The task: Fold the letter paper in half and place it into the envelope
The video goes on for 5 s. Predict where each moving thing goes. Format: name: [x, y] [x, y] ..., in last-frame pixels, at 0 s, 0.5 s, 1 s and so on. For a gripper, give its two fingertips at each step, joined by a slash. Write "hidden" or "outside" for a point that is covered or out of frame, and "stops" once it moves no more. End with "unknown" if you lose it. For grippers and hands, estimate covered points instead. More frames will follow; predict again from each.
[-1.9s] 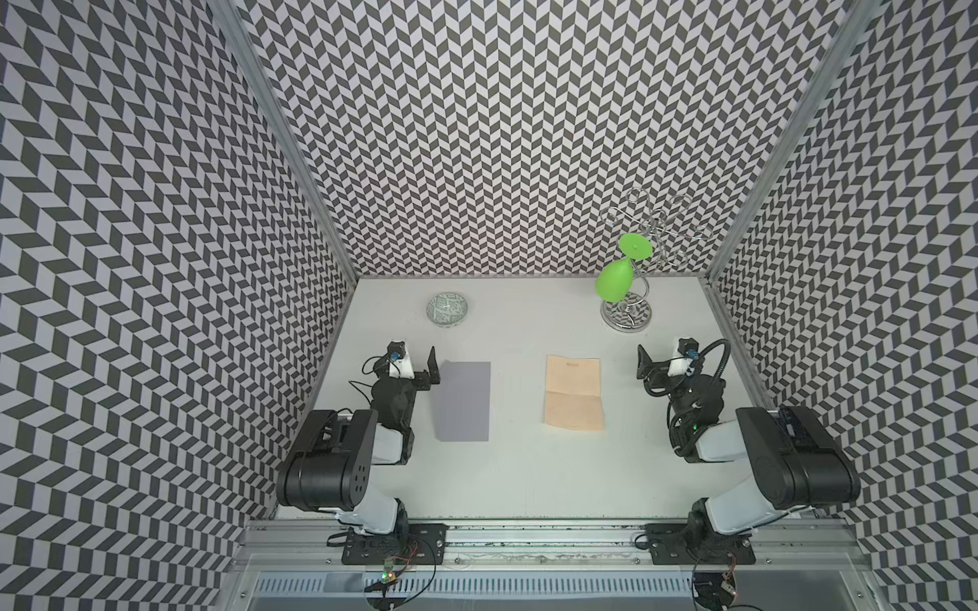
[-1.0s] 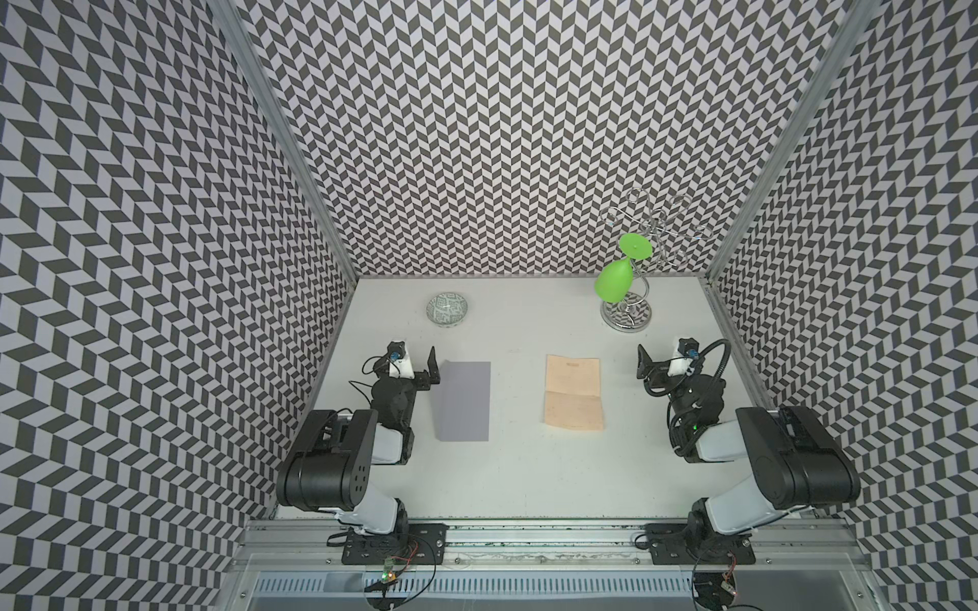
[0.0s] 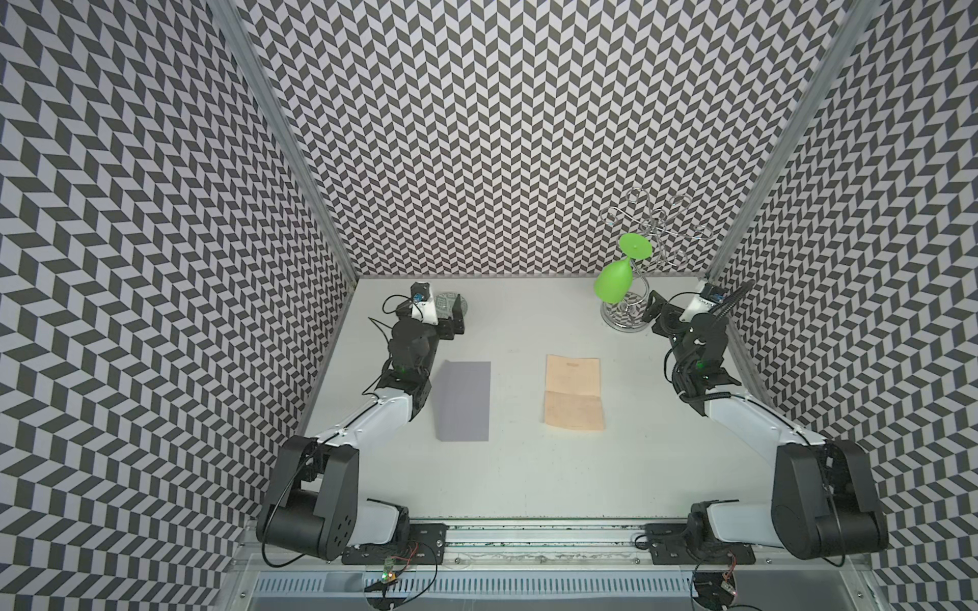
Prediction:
beige letter paper: [573, 393] [573, 393] [573, 393] [573, 393] [573, 393] [573, 393] [573, 394] [569, 398] [560, 403] [536, 414] [535, 415]
left gripper: [458, 296]/[371, 318] [537, 330]/[497, 343] [581, 356]/[572, 363] [577, 367]/[570, 372] [576, 370]/[570, 374] [576, 370]/[570, 374] [577, 370]/[570, 374] [583, 367]/[574, 373] [583, 353]/[573, 362] [541, 344]/[532, 356] [524, 355]/[515, 367]
right gripper: [653, 292]/[749, 283] [642, 315]/[682, 326] [631, 336]/[638, 356] [606, 364]/[618, 384] [580, 426]/[595, 444] [587, 449]/[597, 463] [577, 441]/[585, 455] [573, 443]/[581, 457] [568, 449]/[577, 462] [543, 462]/[551, 467] [542, 443]/[548, 447]

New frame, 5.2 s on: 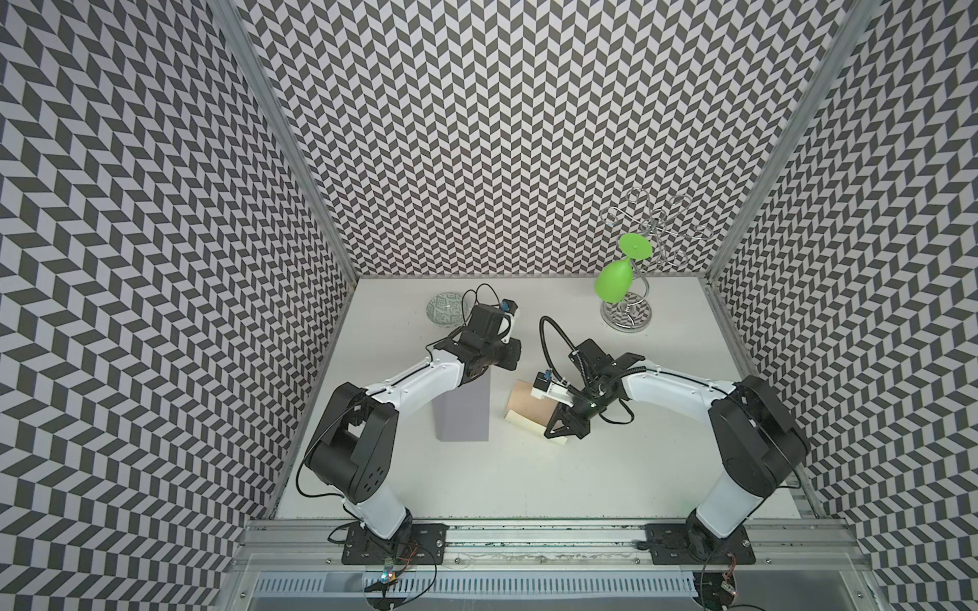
beige letter paper: [536, 414] [538, 413] [548, 401] [557, 396] [559, 399] [557, 404] [557, 405] [560, 408] stops
left gripper: [520, 357]/[512, 370] [517, 374]/[509, 386] [526, 385]/[518, 398] [532, 395]/[525, 407] [539, 398]/[531, 409] [540, 398]/[532, 410] [538, 401]/[529, 413] [540, 404]/[531, 416] [547, 408]/[537, 418] stops
right gripper: [544, 434]/[549, 438] [546, 421]/[549, 426] [548, 414]/[551, 419] [556, 403]/[559, 407] [563, 398]/[566, 402] [566, 399]/[567, 404] [567, 400]/[569, 405] [570, 397]/[574, 402] [580, 389]/[584, 395] [566, 426]/[572, 431] [567, 427]/[573, 432]

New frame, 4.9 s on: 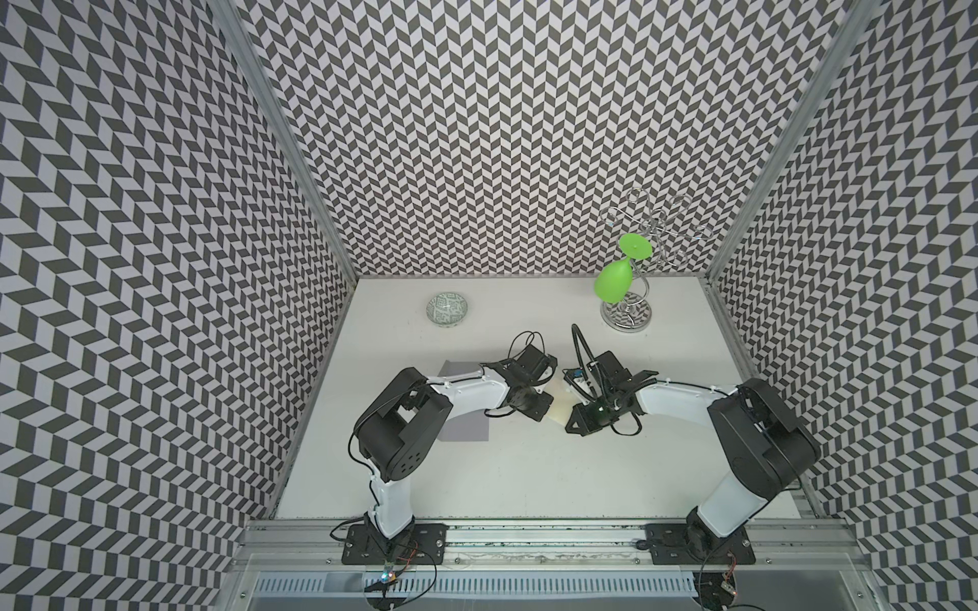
beige letter paper: [567, 409] [553, 415] stops
right gripper: [565, 429]/[572, 434] [572, 419]/[578, 424] [575, 410]/[581, 416] [563, 406]/[565, 412] [559, 407]/[561, 413] [555, 403]/[556, 409] [553, 403]/[553, 409] stops

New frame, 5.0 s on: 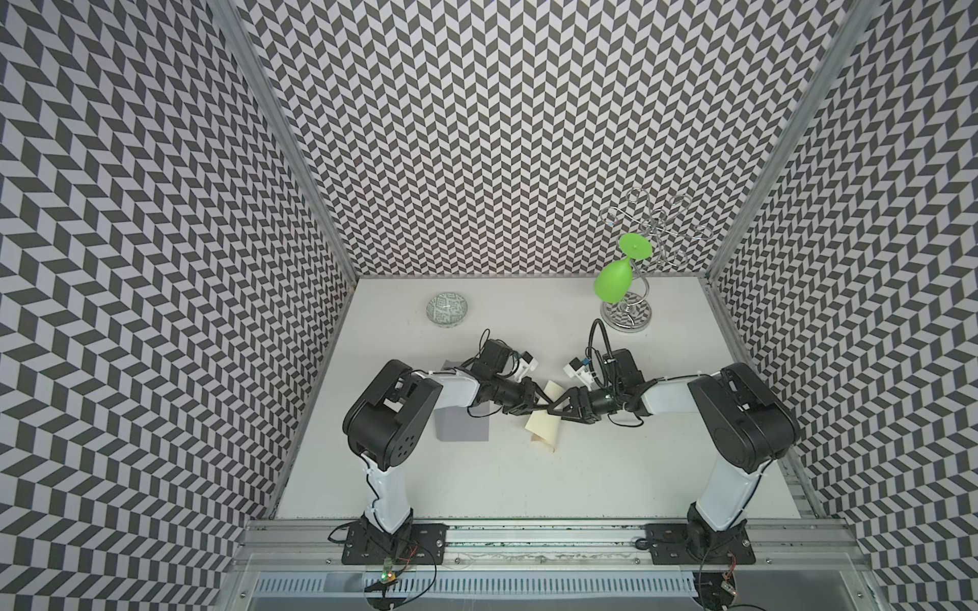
beige letter paper: [547, 415] [543, 418] [536, 411] [536, 403] [539, 406] [543, 410] [544, 413] [546, 413] [548, 411] [550, 405] [552, 387]
left gripper: [553, 403]/[550, 409] [553, 404]/[550, 410] [549, 397]/[547, 402] [541, 388]/[541, 393] [546, 391]/[546, 396] [547, 396]/[546, 401] [545, 397]/[545, 402] [544, 397]/[544, 402] [545, 398]/[545, 403] [529, 386]/[529, 392] [478, 348]/[478, 359]
right gripper: [547, 408]/[549, 414] [547, 409]/[548, 414] [546, 409]/[547, 414] [550, 411]/[552, 415] [550, 408]/[552, 414] [552, 405]/[552, 410] [552, 408]/[553, 413] [555, 411]/[555, 415] [555, 409]/[556, 413] [555, 402]/[557, 407] [557, 386]/[557, 391]

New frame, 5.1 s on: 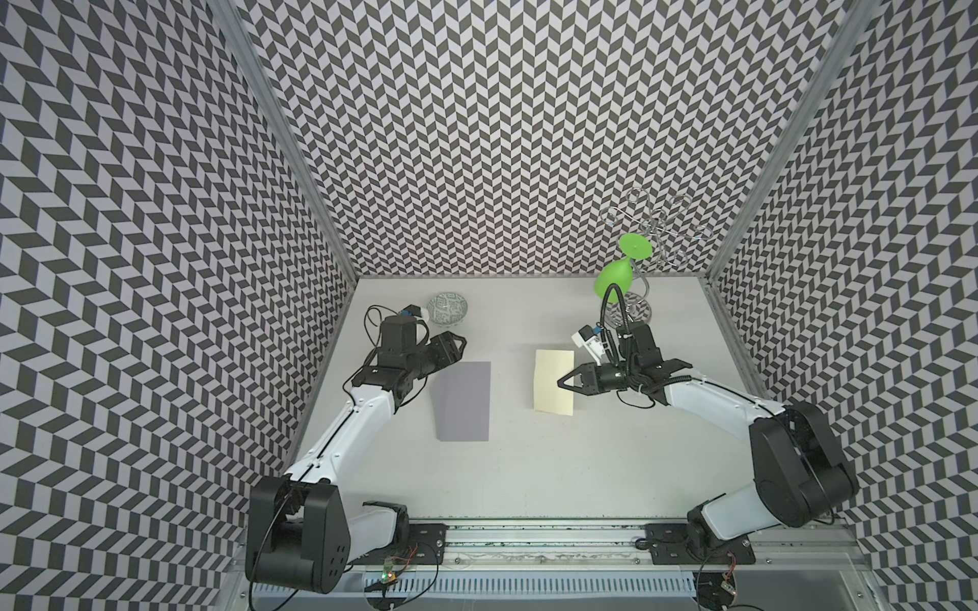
beige letter paper: [553, 382] [559, 383] [550, 419] [549, 419] [547, 421] [542, 423] [544, 421] [549, 418] [552, 417] [551, 418] [541, 424]
left gripper: [465, 338]/[465, 350] [452, 368]/[454, 380] [454, 379]/[454, 390] [456, 377]/[456, 388] [461, 374]/[461, 385] [463, 374]/[463, 385] [479, 379]/[478, 389] [504, 395]/[502, 403] [522, 432]/[520, 438] [534, 435]/[531, 439] [539, 413]/[535, 419]
right gripper: [558, 382]/[558, 386] [559, 382]/[561, 386] [561, 382]/[561, 386] [543, 407]/[552, 417] [543, 419]/[557, 432] [544, 419]/[558, 431] [553, 407]/[565, 419] [565, 392]/[575, 403] [567, 392]/[576, 401] [563, 401]/[574, 411] [547, 421]/[557, 428]

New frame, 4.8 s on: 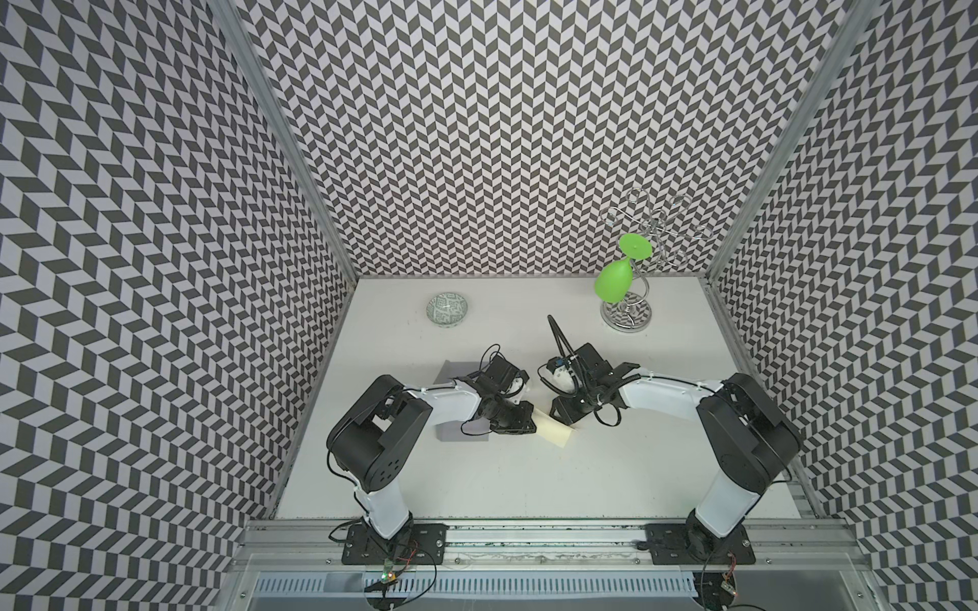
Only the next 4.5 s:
beige letter paper: [549, 422] [530, 428] [530, 435] [530, 435] [530, 435] [530, 437] [536, 438] [538, 437] [544, 370] [544, 362]
left gripper: [536, 428]/[533, 432] [542, 391]/[536, 400] [550, 399]/[547, 405] [530, 397]/[526, 405] [520, 448]/[516, 454] [518, 455]/[515, 461] [518, 451]/[515, 457] [515, 443]/[512, 449] [483, 362]/[478, 376] [445, 380]/[446, 391]
right gripper: [550, 414]/[562, 423] [542, 431]/[550, 435] [546, 420]/[552, 426] [542, 403]/[549, 409] [532, 408]/[538, 412] [526, 422]/[530, 426] [530, 425]/[536, 429] [538, 426]/[544, 431] [546, 362]/[553, 370] [549, 356]/[555, 364]

